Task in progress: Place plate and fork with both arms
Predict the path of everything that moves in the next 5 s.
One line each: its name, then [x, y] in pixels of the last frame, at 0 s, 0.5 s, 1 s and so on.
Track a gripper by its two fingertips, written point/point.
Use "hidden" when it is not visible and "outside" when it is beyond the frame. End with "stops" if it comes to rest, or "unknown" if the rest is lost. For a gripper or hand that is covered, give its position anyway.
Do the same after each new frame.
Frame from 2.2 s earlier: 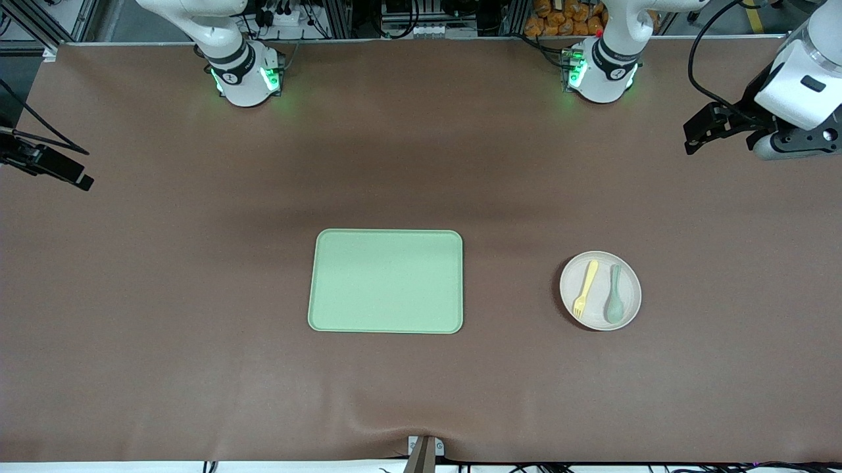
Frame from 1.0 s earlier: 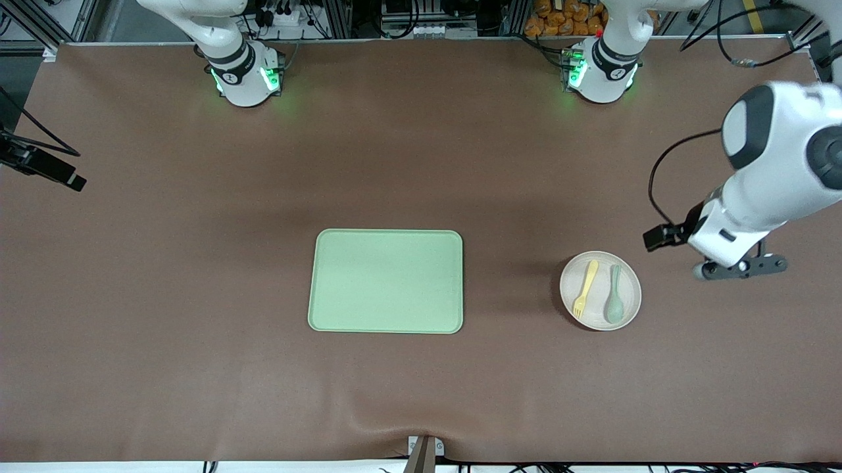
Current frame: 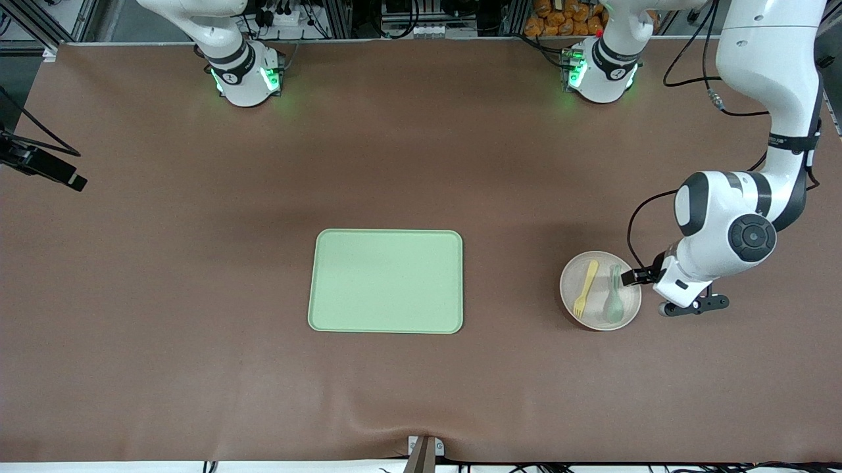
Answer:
round beige plate: [600, 290] [600, 290] [600, 290] [601, 293] [598, 301] [590, 307] [581, 308] [571, 307] [527, 300] [486, 290] [456, 286]
yellow fork: [585, 288] [585, 288] [585, 288] [587, 291] [583, 299] [575, 307] [566, 309] [556, 308] [512, 301] [472, 293] [443, 289]
pale green spoon: [614, 294] [615, 294] [616, 294] [618, 296] [615, 302] [607, 307] [598, 308] [590, 306] [547, 297] [506, 287] [475, 282]
robot's left gripper: [626, 283]/[659, 277] [622, 287]/[648, 283] [625, 288]/[642, 284] [632, 289]/[636, 288] [632, 293]/[634, 292] [622, 296]/[623, 296] [616, 298]/[618, 297] [605, 293]/[607, 292] [565, 283]/[567, 283] [519, 270]/[520, 269] [489, 266]/[490, 265]

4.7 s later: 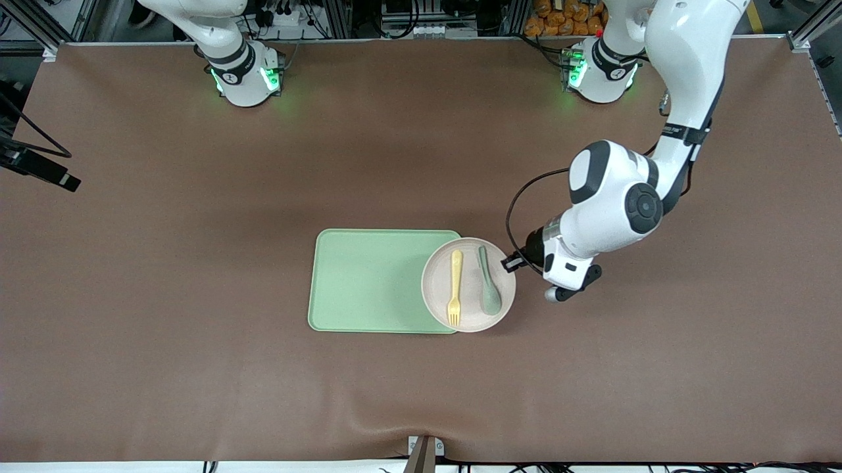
round beige plate: [468, 285] [444, 288] [426, 287] [417, 286] stops
yellow fork: [455, 288] [432, 290] [416, 292] [407, 290] stops
pale green spoon: [488, 281] [463, 282] [445, 283] [435, 282] stops
robot's left gripper: [501, 265]/[503, 264] [475, 266]/[476, 265] [455, 268]/[457, 267] [446, 266]/[448, 266] [445, 267]/[447, 266] [445, 268]/[447, 268] [445, 268]/[446, 268] [446, 268]/[448, 267] [444, 268]/[449, 266] [437, 277]/[460, 266] [453, 280]/[481, 264]

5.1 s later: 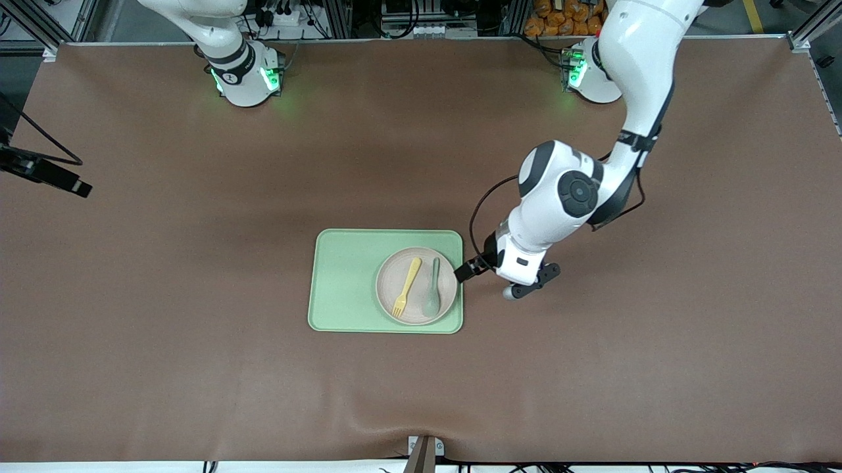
robot's left gripper: [459, 279]/[489, 263] [506, 270]/[544, 255] [589, 238]/[633, 229] [666, 183]/[716, 181] [714, 152]/[769, 149] [723, 130]/[779, 127] [724, 135]/[781, 131] [727, 135]/[784, 130] [726, 133]/[783, 129] [724, 133]/[781, 129] [713, 133]/[769, 127]
robot's right gripper: [42, 179]/[85, 194] [115, 215]/[160, 223] [209, 267]/[253, 267] [284, 284]/[323, 288] [347, 292]/[379, 299] [374, 290]/[400, 297] [383, 284]/[403, 290] [389, 282]/[409, 288] [396, 282]/[414, 287] [403, 284]/[409, 285] [404, 284]/[408, 285]

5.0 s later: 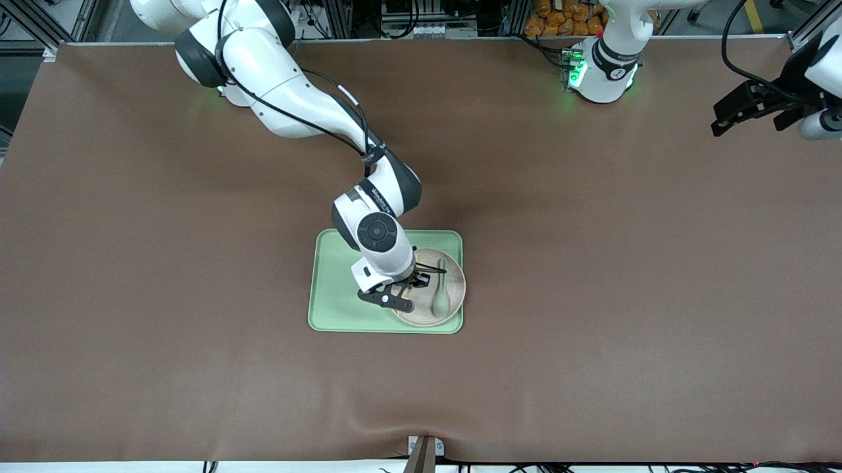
yellow fork: [408, 282] [401, 285] [380, 291] [364, 291] stops
robot's left gripper: [715, 133]/[771, 127] [708, 133]/[764, 127] [709, 127]/[765, 122] [708, 127]/[765, 122] [707, 127]/[764, 122] [708, 127]/[764, 122] [708, 127]/[765, 122] [697, 122]/[755, 119] [697, 126]/[755, 122] stops
robot's right gripper: [404, 284]/[408, 285] [401, 285]/[404, 286] [379, 293]/[383, 294] [363, 290]/[367, 290] [351, 289]/[354, 290] [343, 286]/[364, 287] [318, 286]/[355, 289] [237, 287]/[277, 294] [135, 264]/[181, 268] [65, 217]/[114, 223] [69, 183]/[119, 189]

